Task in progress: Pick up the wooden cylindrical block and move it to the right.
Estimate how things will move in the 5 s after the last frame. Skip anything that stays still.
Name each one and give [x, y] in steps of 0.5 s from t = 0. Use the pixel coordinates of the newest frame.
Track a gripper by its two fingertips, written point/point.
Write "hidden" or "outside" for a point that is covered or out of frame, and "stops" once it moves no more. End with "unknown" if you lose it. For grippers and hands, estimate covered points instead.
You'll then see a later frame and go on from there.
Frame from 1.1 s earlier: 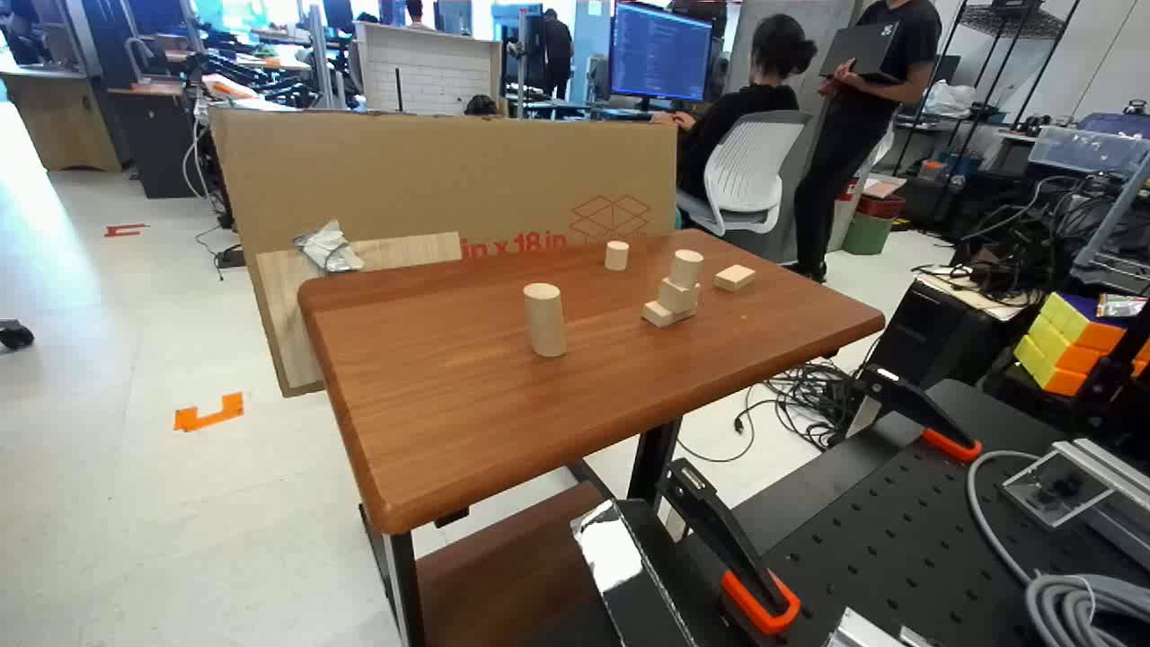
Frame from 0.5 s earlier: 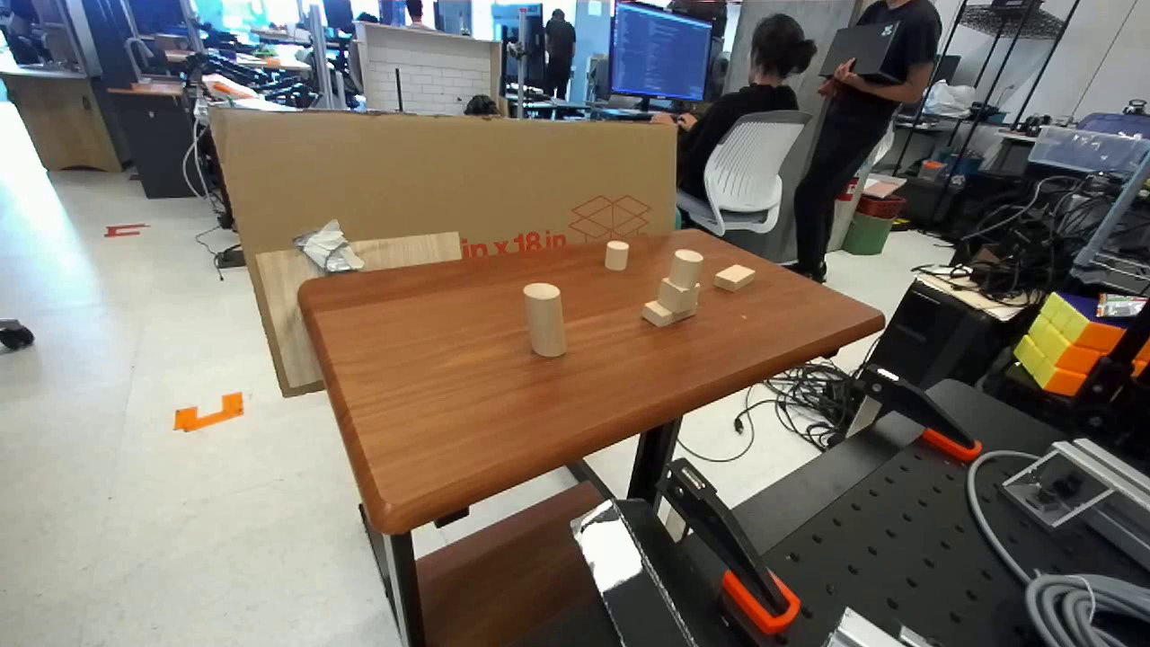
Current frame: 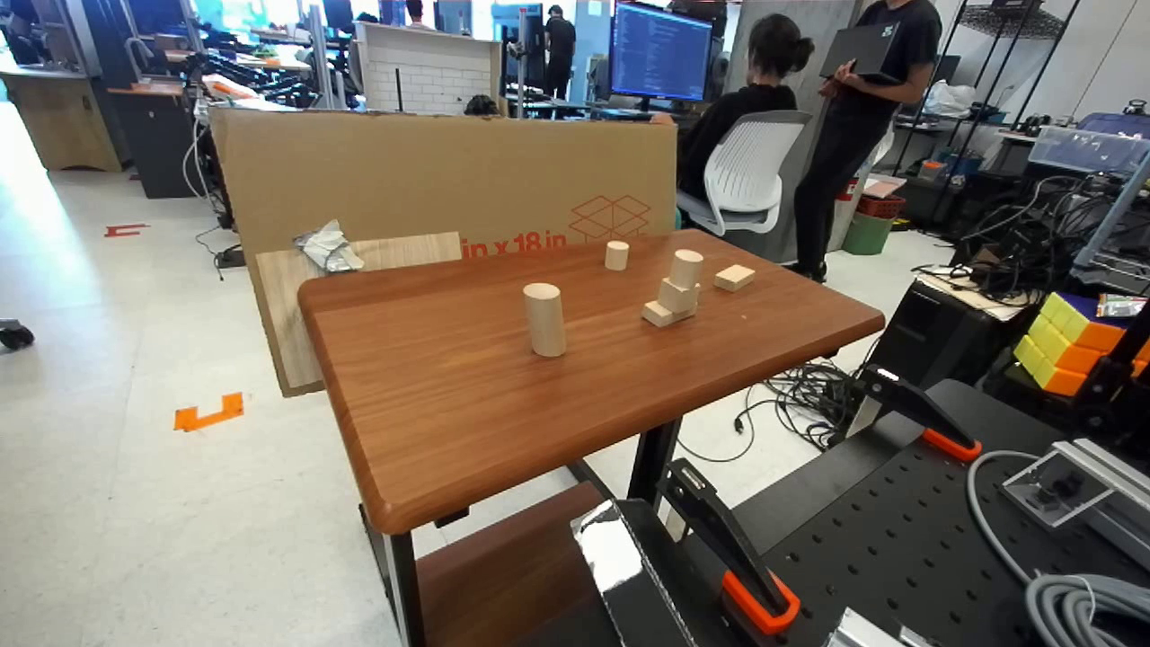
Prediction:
tall wooden cylinder block: [544, 320] [544, 320] [544, 320] [544, 320] [544, 320] [544, 320] [544, 320] [544, 290] [543, 250] [560, 209] [617, 194]
gripper: outside [960, 67]/[899, 69] [795, 179]/[734, 194] [667, 238]/[605, 258] [609, 250]/[541, 276] [599, 280]/[528, 310] [575, 301]/[512, 332] [553, 304]/[527, 316] [534, 269]/[507, 280] [568, 199]/[542, 206] [627, 188]/[604, 194]

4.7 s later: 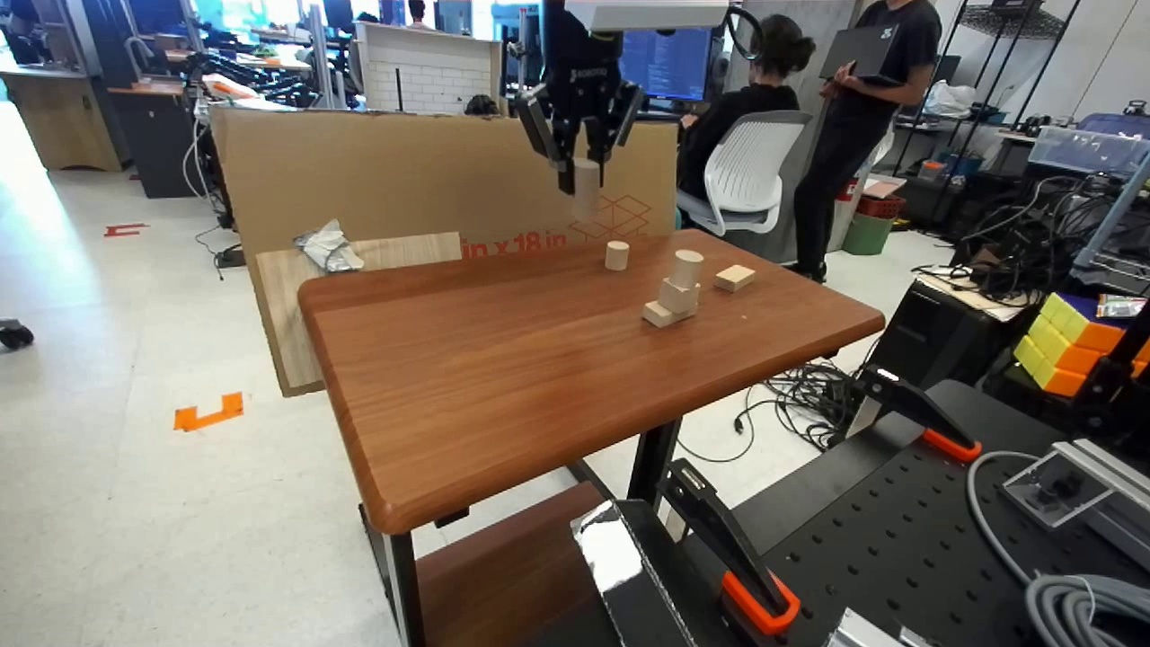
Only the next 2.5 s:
tall wooden cylinder block: [584, 190] [644, 198] [677, 226] [683, 249] stops
gripper: [594, 186]/[569, 192] [653, 192]/[629, 198] [688, 222]/[665, 228] [698, 246]/[676, 253] [698, 252]/[671, 260] [692, 216]/[634, 231]

